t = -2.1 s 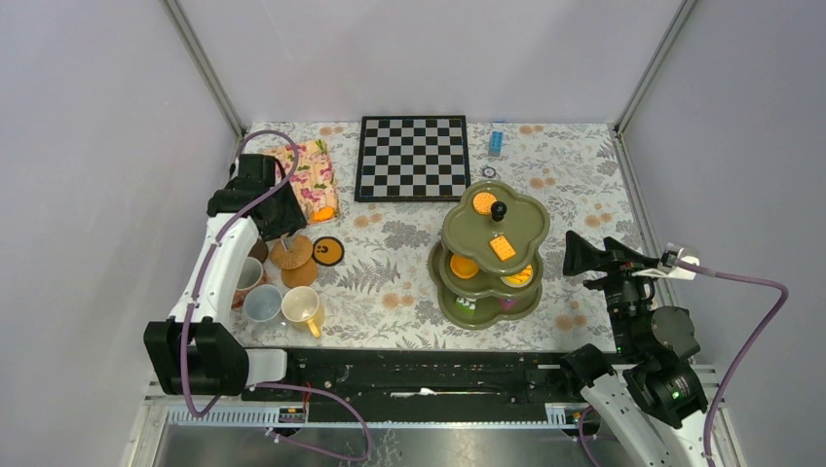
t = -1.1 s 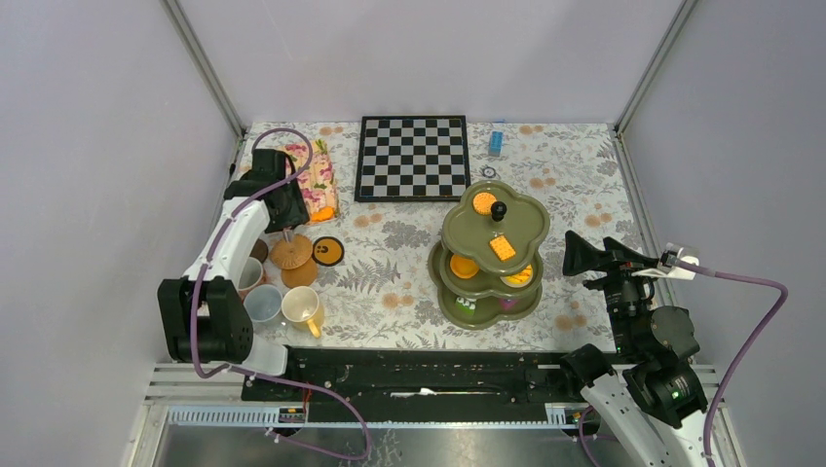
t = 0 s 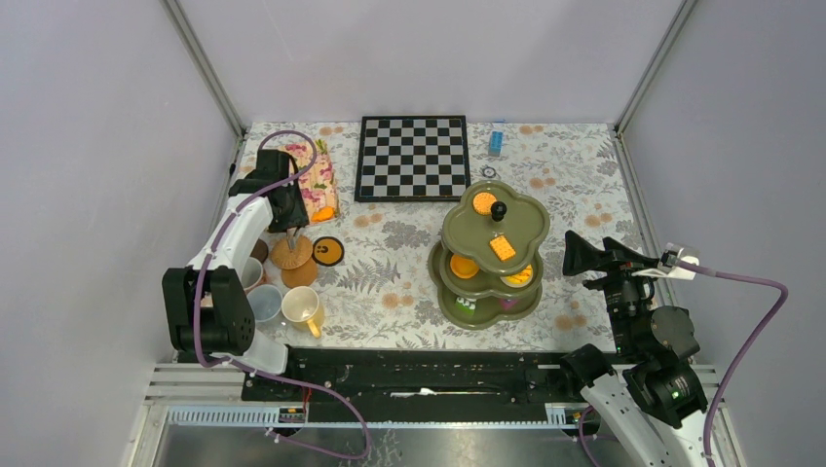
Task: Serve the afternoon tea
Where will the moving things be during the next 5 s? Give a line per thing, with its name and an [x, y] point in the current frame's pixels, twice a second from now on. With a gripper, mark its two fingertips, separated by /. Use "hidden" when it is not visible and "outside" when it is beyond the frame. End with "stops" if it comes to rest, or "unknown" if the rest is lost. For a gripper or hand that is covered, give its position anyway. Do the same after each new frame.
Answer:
metal serving tongs: [287, 209] [288, 211] [288, 219] [286, 213] [295, 195] [330, 188] [374, 209] [419, 230] [422, 224] [388, 197] [355, 200]
orange fish-shaped biscuit: hidden hidden hidden hidden hidden [344, 167] [396, 194] [447, 220] [471, 232] stops
robot's left gripper: [287, 228]/[302, 223] [286, 230]/[305, 225] [287, 236]/[302, 232] [289, 232]/[300, 229] [284, 212]/[295, 208] [358, 171]/[369, 174] [403, 216]/[412, 225] [409, 249]/[417, 257] [404, 241]/[417, 254] [361, 194]/[380, 203] [279, 204]/[299, 201]

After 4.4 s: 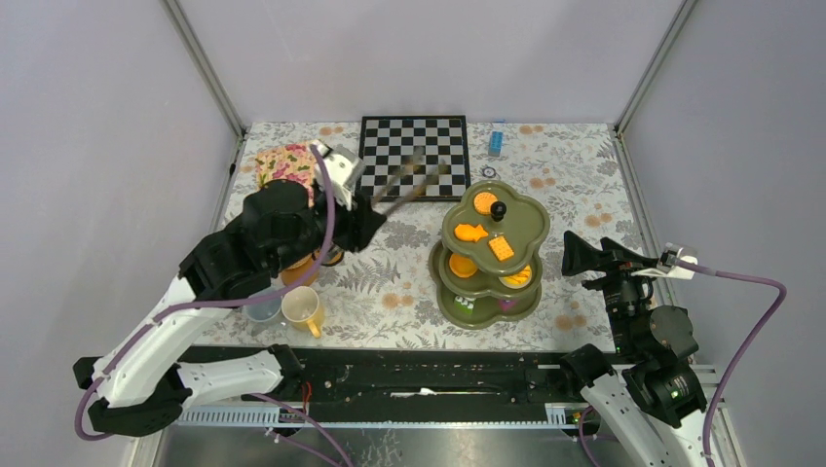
metal serving tongs: [392, 196] [360, 200] [327, 203] [308, 205] [310, 206] [311, 208] [308, 205] [302, 188] [309, 188] [316, 188] [324, 189]
robot's left gripper: [371, 205]/[388, 216] [281, 196]/[301, 194] [300, 223]/[321, 221] [303, 224]/[323, 223] [303, 223]/[322, 222] [308, 226]/[319, 225] [305, 222]/[315, 222] [300, 203]/[314, 198] [307, 205]/[322, 196] [311, 208]/[328, 198] [319, 204]/[335, 195]

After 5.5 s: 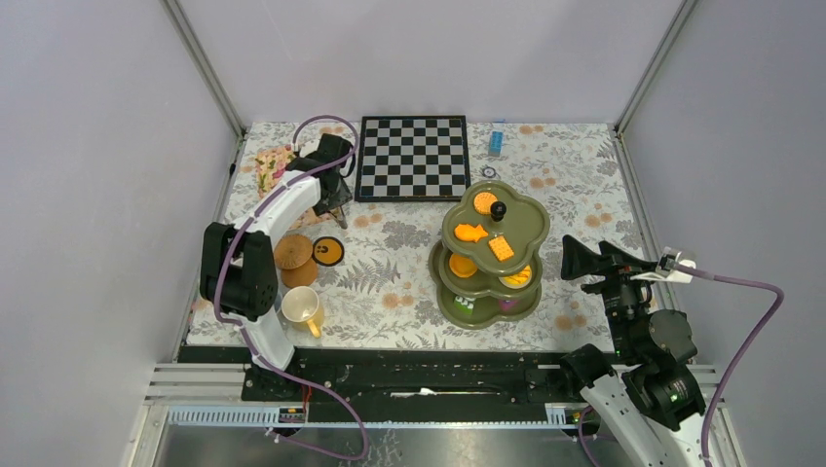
metal serving tongs: [328, 197] [328, 205] [325, 196] [320, 187] [333, 181] [372, 172] [420, 171] [500, 216] [497, 227] stops
orange fish-shaped biscuit: hidden hidden hidden hidden hidden hidden [468, 149] [543, 206] [534, 213] [530, 217] [525, 220]
robot's left gripper: [325, 209]/[339, 202] [326, 212]/[336, 207] [321, 207]/[330, 202] [314, 199]/[325, 195] [301, 184]/[312, 180] [319, 153]/[331, 151] [410, 176]/[420, 182] [490, 228]/[498, 239] [485, 227]/[494, 237] [482, 231]/[492, 242] [481, 230]/[494, 246]
robot's right gripper: [565, 233]/[599, 239] [566, 234]/[600, 240] [566, 234]/[600, 240] [566, 234]/[600, 240] [567, 234]/[600, 240] [566, 234]/[600, 240] [566, 234]/[600, 239] [583, 235]/[617, 243] [593, 236]/[627, 246] stops

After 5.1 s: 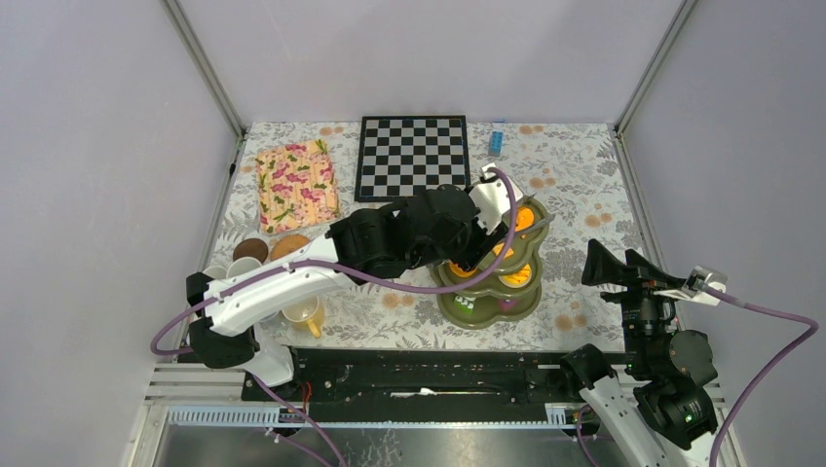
metal serving tongs: [494, 231] [487, 199] [314, 189] [318, 200] stops
robot's left gripper: [481, 230]/[494, 246] [471, 197]/[486, 213] [298, 164]/[320, 155] [307, 210]/[322, 198] [315, 222]/[330, 210] [318, 211]/[334, 199] [312, 215]/[336, 197] [306, 232]/[323, 218] [311, 239]/[320, 233] [345, 253]/[354, 247] [306, 233]/[313, 227]
robot's right gripper: [592, 236]/[626, 246] [592, 236]/[626, 246] [588, 236]/[622, 245] [585, 236]/[619, 245] [584, 236]/[618, 245] [583, 236]/[617, 245] [583, 237]/[617, 245] [577, 236]/[611, 244] stops

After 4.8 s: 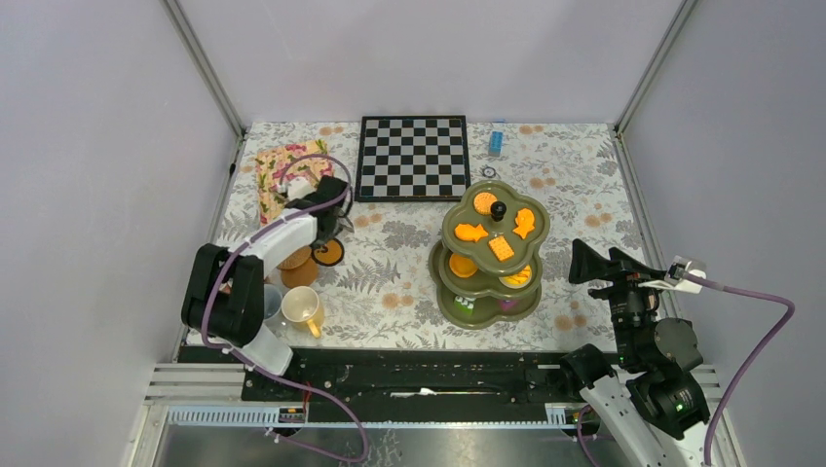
orange smiley coaster with black rim: [328, 250] [328, 250] [328, 250] [328, 250] [335, 252] [370, 258] [391, 261] [398, 253] [409, 237] stops
robot's left gripper: [315, 239]/[326, 231] [312, 242]/[318, 237] [330, 253]/[336, 248] [304, 251]/[318, 239] [315, 246]/[328, 234] [359, 255]/[375, 245] [370, 270]/[395, 257] [386, 263]/[403, 255] [394, 243]/[409, 235] [342, 253]/[376, 237] [301, 303]/[330, 284]

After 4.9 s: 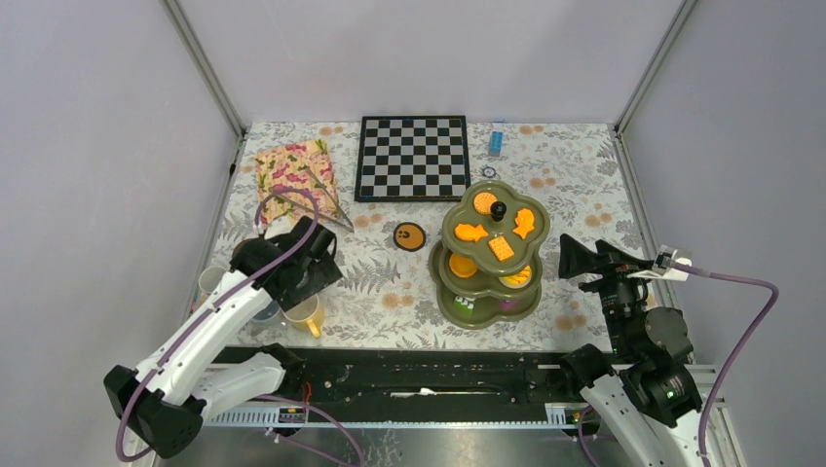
yellow mug: [302, 308] [307, 307] [324, 289] [360, 262] [400, 233] [409, 226] stops
robot's left gripper: [301, 298]/[332, 278] [320, 294]/[329, 288] [333, 289]/[333, 289] [394, 241]/[394, 241] [415, 228]/[415, 228] [422, 220]/[422, 220] [422, 222]/[422, 222] [421, 223]/[421, 223] [420, 224]/[421, 224] [415, 208]/[430, 209] [314, 209]/[339, 201]

